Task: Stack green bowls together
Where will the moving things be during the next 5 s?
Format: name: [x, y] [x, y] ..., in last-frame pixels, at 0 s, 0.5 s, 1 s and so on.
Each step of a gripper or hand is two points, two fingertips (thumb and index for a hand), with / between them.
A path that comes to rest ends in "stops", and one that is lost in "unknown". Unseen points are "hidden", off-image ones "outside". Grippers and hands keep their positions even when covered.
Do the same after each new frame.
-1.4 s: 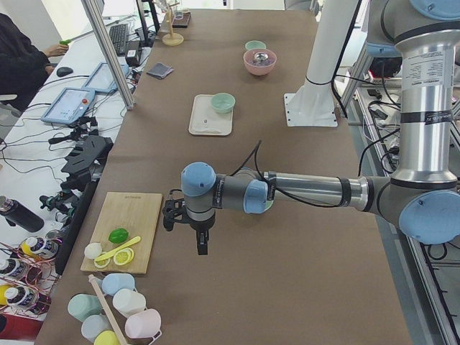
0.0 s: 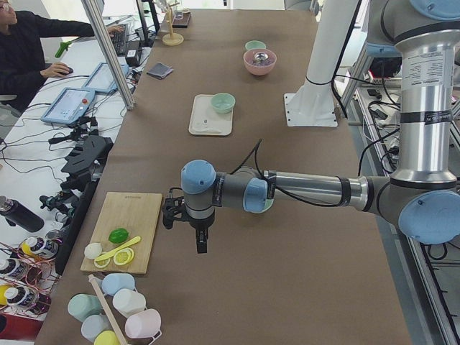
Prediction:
hand on the right: [115, 34]/[124, 29] [105, 40]/[115, 36] [96, 46]/[106, 43] [86, 52]/[97, 50] [84, 53]/[96, 51] stops
robot's left gripper: [203, 249]/[204, 224] [203, 250]/[204, 225] [204, 250]/[204, 225] [204, 250]/[204, 225] [203, 250]/[204, 224] [203, 249]/[203, 224] [199, 240]/[201, 215] [197, 229]/[201, 205] [203, 207]/[205, 185] [229, 214]/[230, 193] [244, 220]/[244, 200]

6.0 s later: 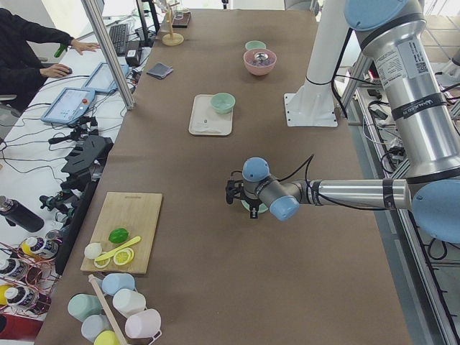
green bowl: [257, 198] [257, 198] [257, 198] [257, 198] hidden hidden hidden [225, 136] stops
hand on the left: [63, 75]/[71, 70] [63, 76]/[71, 71] [63, 76]/[71, 71] [63, 76]/[70, 71] [63, 76]/[70, 71] [63, 76]/[70, 71] [63, 76]/[70, 71] [62, 76]/[70, 71] [51, 79]/[58, 78] [41, 81]/[47, 84] [38, 83]/[45, 86]
hand on the right: [82, 55]/[96, 51] [86, 52]/[98, 50] [91, 49]/[99, 49] [94, 47]/[100, 49] [93, 47]/[100, 49] [93, 47]/[99, 49] [93, 47]/[100, 49] [93, 47]/[100, 49] [77, 47]/[83, 46] [61, 47]/[67, 42] [57, 53]/[62, 48]
robot's left gripper: [254, 215]/[255, 205] [256, 215]/[257, 205] [257, 214]/[257, 208] [257, 213]/[257, 210] [257, 205]/[258, 204] [249, 187]/[249, 186] [233, 160]/[233, 159] [228, 146]/[228, 145] stops
robot's right gripper: [226, 9]/[228, 4] [226, 9]/[228, 4] [227, 10]/[228, 5] [227, 10]/[229, 5] [227, 10]/[228, 5] [228, 17]/[229, 12] [238, 28]/[238, 22] [248, 39]/[248, 33] [254, 44]/[253, 38] [255, 46]/[255, 40] [255, 44]/[255, 43]

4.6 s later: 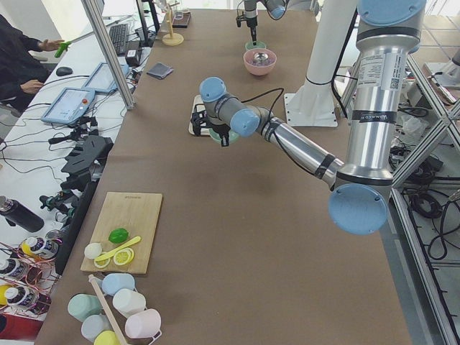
green bowl: [224, 132] [224, 132] [224, 127] [224, 118] [224, 109] [224, 104] [224, 99] stops
green bowl: [255, 48] [256, 49] [253, 45] [248, 39] [244, 34] [242, 33] stops
hand on the left: [39, 82]/[45, 86] [38, 83]/[45, 86] [38, 84]/[44, 87] [38, 85]/[44, 87] [38, 86]/[44, 88] [38, 86]/[44, 88] [38, 86]/[44, 88] [38, 85]/[44, 88] [39, 85]/[44, 87] [38, 83]/[44, 85] [27, 64]/[33, 67]
hand on the right: [58, 47]/[64, 42] [56, 54]/[62, 49] [54, 55]/[60, 51] [53, 54]/[59, 49] [51, 53]/[58, 48] [56, 53]/[63, 49] [60, 54]/[68, 51] [64, 54]/[72, 52] [67, 53]/[74, 51] [67, 53]/[73, 51] [41, 49]/[43, 45]
robot's left gripper: [227, 143]/[227, 143] [227, 143]/[227, 143] [227, 143]/[227, 142] [225, 139]/[224, 138] [229, 115]/[229, 114] [227, 102]/[227, 101] [226, 100]/[226, 99] [227, 104]/[227, 104] stops
robot's right gripper: [255, 46]/[255, 41] [255, 44]/[255, 43] [256, 43]/[255, 43] [251, 33]/[251, 33] [245, 28]/[245, 28] stops

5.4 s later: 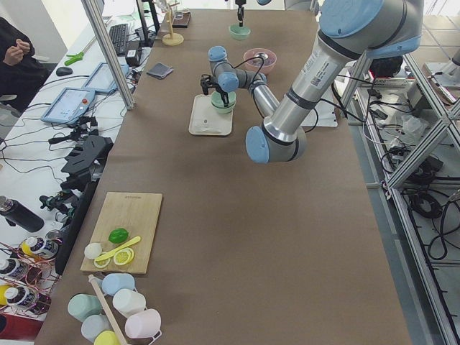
green bowl: [239, 32] [239, 32] [239, 32] [239, 32] [239, 32] [239, 31] [238, 29] [230, 32] [227, 44] [226, 60] [225, 73]
robot's left gripper: [226, 107]/[226, 106] [226, 107]/[226, 107] [226, 108]/[226, 107] [226, 108]/[226, 107] [224, 109]/[224, 108] [225, 108]/[224, 103] [223, 110]/[220, 97] [214, 129]/[215, 115] [209, 144]/[212, 129] [208, 147]/[211, 132] [208, 148]/[211, 133]
robot's right gripper: [242, 27]/[242, 27] [242, 27]/[242, 27] [242, 27]/[242, 26] [242, 27]/[242, 26] [242, 26]/[242, 26] [242, 26]/[242, 26] [240, 23]/[240, 23] [231, 25]/[231, 25] [229, 43]/[230, 42] [227, 58]/[227, 57] [227, 65]/[227, 65]

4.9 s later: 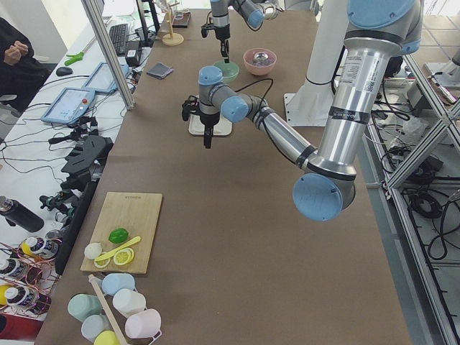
green bowl: [226, 71] [223, 80] [222, 88] [223, 91] [222, 92] [221, 93] [221, 95] stops
hand on the left: [17, 47]/[22, 50] [16, 47]/[21, 50] [15, 47]/[20, 49] [16, 48]/[21, 50] [19, 51]/[24, 54] [22, 55]/[27, 59] [19, 50]/[25, 54] [17, 45]/[22, 49] [18, 46]/[24, 50] [27, 61]/[33, 64] [41, 83]/[45, 85]
hand on the right: [19, 48]/[17, 42] [19, 48]/[17, 42] [19, 48]/[17, 42] [19, 48]/[16, 43] [18, 49]/[15, 44] [17, 50]/[14, 45] [17, 48]/[14, 43] [17, 46]/[14, 42] [19, 47]/[16, 43] [30, 59]/[30, 55] [46, 77]/[51, 74]
robot's right gripper: [227, 63]/[227, 63] [222, 72]/[222, 72] [223, 80]/[223, 79] [223, 84]/[223, 84] [223, 85]/[223, 85] [223, 86]/[223, 85] stops

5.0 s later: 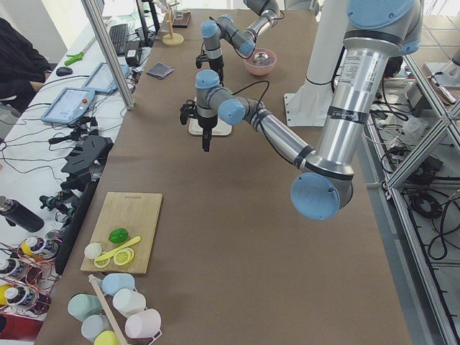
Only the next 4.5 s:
robot's left gripper: [207, 151]/[209, 136] [207, 151]/[209, 136] [207, 151]/[209, 136] [207, 151]/[209, 136] [205, 151]/[208, 136] [200, 155]/[202, 138] [201, 179]/[201, 160] [200, 221]/[202, 199] [199, 243]/[202, 217] [197, 240]/[200, 214]
robot's right gripper: [222, 89]/[222, 88] [222, 89]/[222, 89] [222, 90]/[222, 89] [219, 90]/[221, 85] [210, 67]/[213, 60] [205, 37]/[207, 30] [213, 14]/[214, 8] [227, 9]/[227, 3] stops

